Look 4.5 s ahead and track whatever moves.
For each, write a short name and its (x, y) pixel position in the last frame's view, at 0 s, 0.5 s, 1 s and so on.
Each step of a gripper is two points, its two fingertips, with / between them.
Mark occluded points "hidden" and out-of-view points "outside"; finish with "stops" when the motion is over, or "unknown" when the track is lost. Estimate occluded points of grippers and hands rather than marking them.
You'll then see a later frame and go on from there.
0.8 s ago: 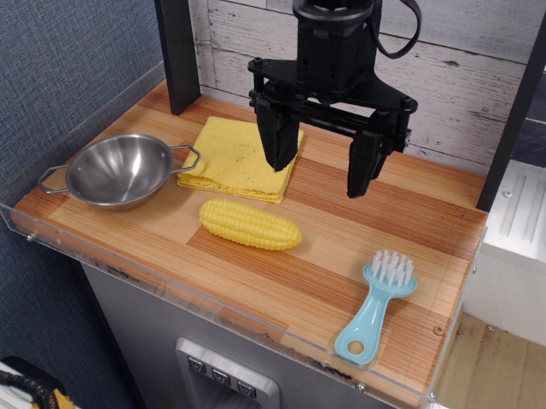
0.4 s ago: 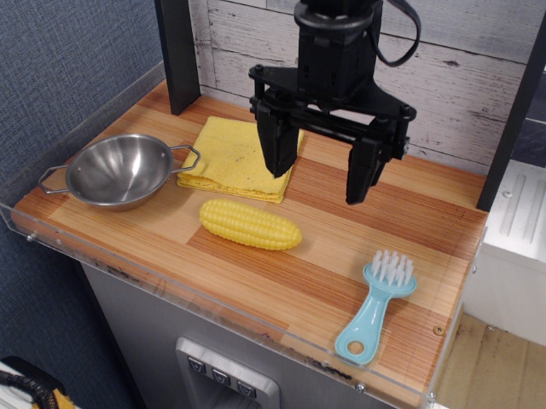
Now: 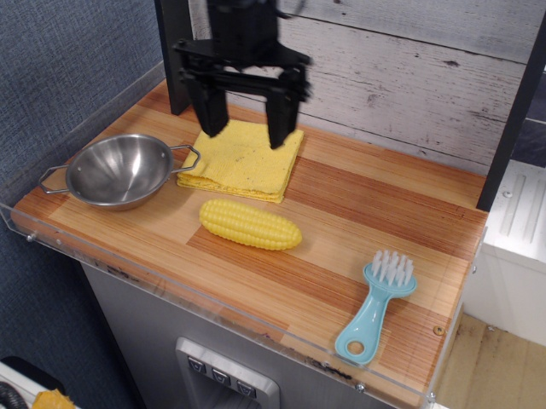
folded yellow cloth: (242, 158) (242, 158) (242, 158) (242, 158) (242, 158) (242, 158) (243, 158) (263, 180) (286, 188) (293, 188)
yellow toy corn cob: (250, 225) (250, 225) (250, 225) (250, 225) (250, 225) (250, 225) (250, 225) (251, 229) (247, 238) (246, 242)
black robot gripper: (214, 135)/(276, 147) (180, 134)/(238, 140) (192, 125)/(247, 133) (189, 140)/(242, 150) (190, 136)/(241, 145) (216, 147)/(265, 158) (224, 148)/(271, 162) (245, 167)/(295, 181) (309, 183)/(364, 194) (351, 194)/(408, 206)

